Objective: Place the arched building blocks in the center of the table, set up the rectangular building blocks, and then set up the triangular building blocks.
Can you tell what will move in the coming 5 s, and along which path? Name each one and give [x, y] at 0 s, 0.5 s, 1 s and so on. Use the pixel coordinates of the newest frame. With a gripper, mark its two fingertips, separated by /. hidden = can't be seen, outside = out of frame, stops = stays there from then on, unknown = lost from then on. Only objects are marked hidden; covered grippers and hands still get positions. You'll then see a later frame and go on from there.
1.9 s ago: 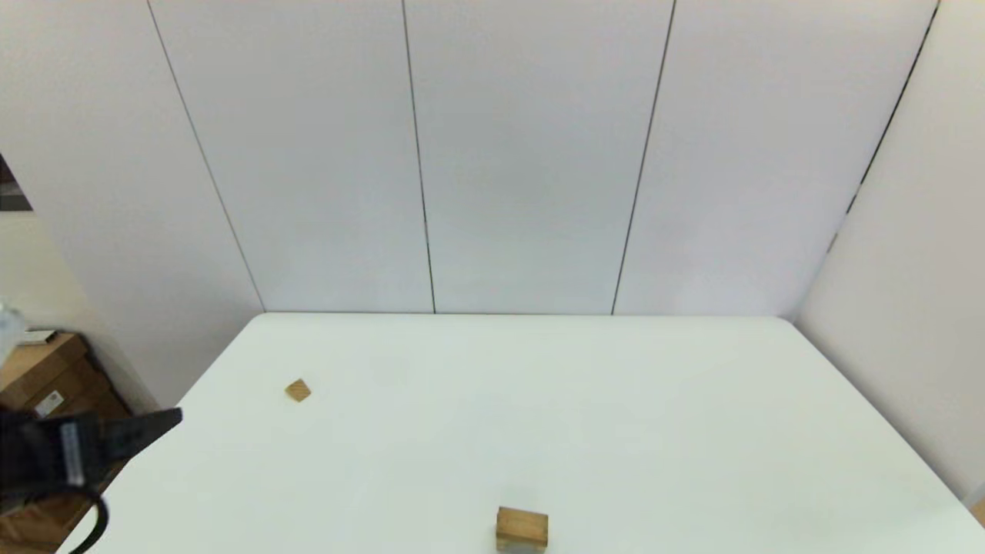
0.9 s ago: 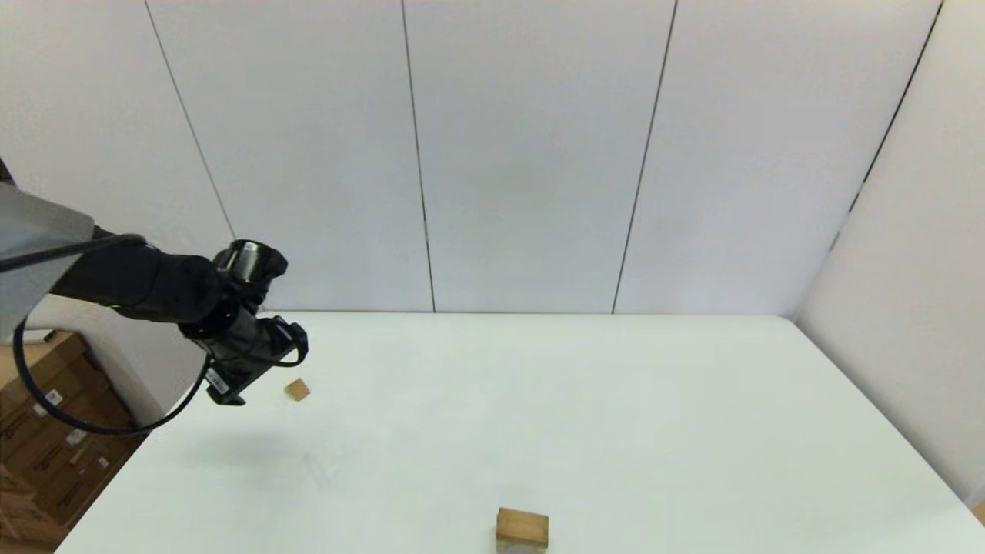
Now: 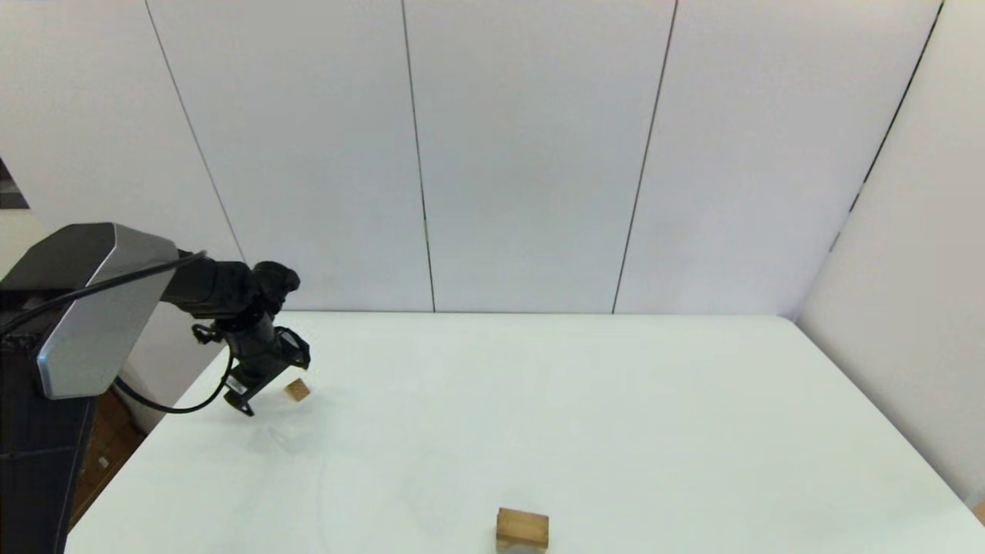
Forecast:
triangular wooden block: [297, 391] [297, 391] [291, 394] [318, 379] [344, 365] [376, 353] [476, 386] [508, 441] [510, 462] [517, 482] [528, 510]
robot's left gripper: [254, 410]/[302, 369] [264, 401]/[302, 369] [281, 390]/[290, 383] [284, 389]/[293, 382] [293, 375]/[302, 368] [369, 342]/[381, 337] [472, 369]/[486, 371] [513, 425]/[523, 437] [512, 441]/[517, 456] [530, 460]/[534, 474] [542, 489]/[545, 504]

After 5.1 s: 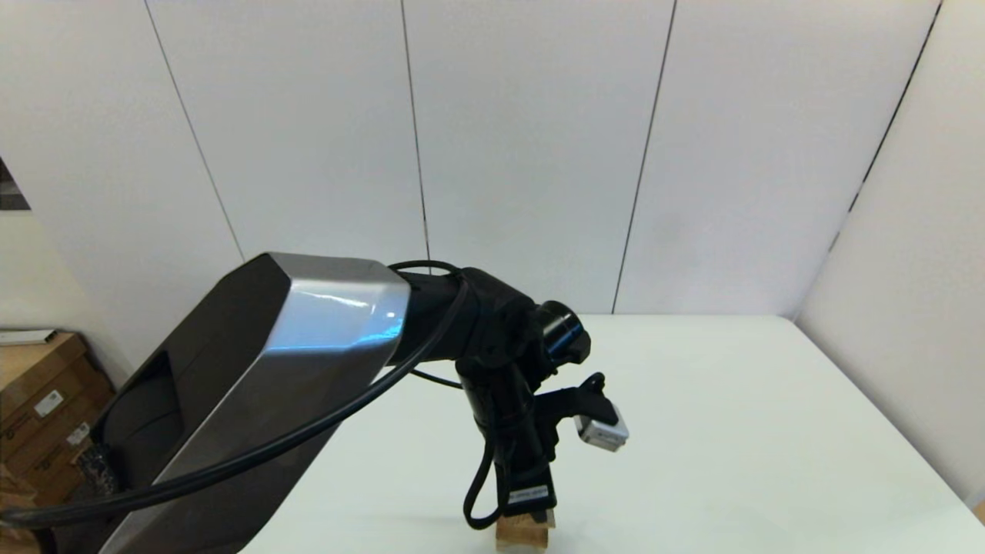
robot's left gripper: [537, 495]/[540, 511] [533, 501]/[535, 516] [540, 501]/[542, 516] [536, 490]/[539, 505] [529, 493]/[531, 508] [526, 496]/[528, 512] [528, 505]/[530, 521] [525, 510]/[526, 526] [525, 508]/[527, 524] stops

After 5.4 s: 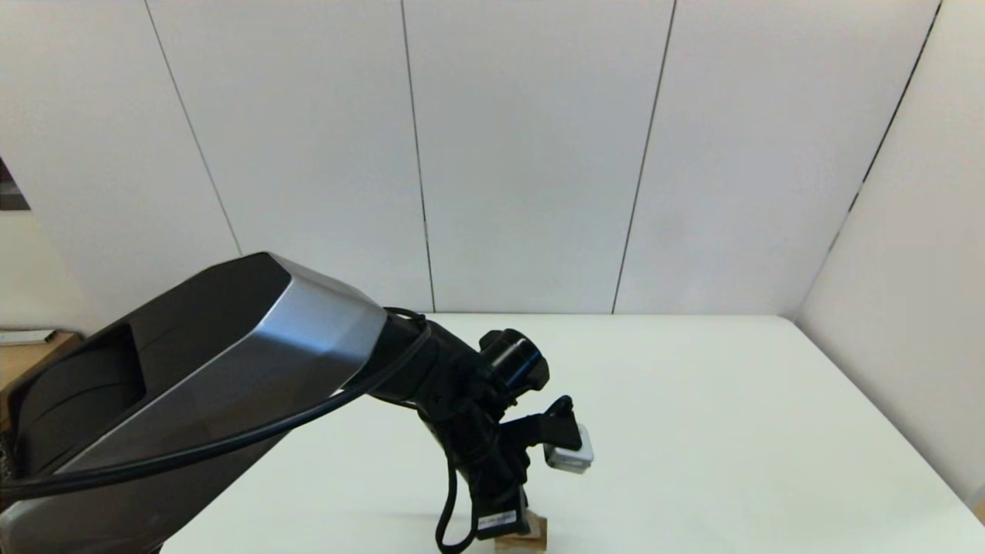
robot's left gripper: [522, 506]/[524, 521] [525, 505]/[526, 520] [523, 495]/[527, 536] [528, 448]/[539, 512] [460, 301]/[488, 368] [96, 193]/[148, 298] outside outside outside outside outside

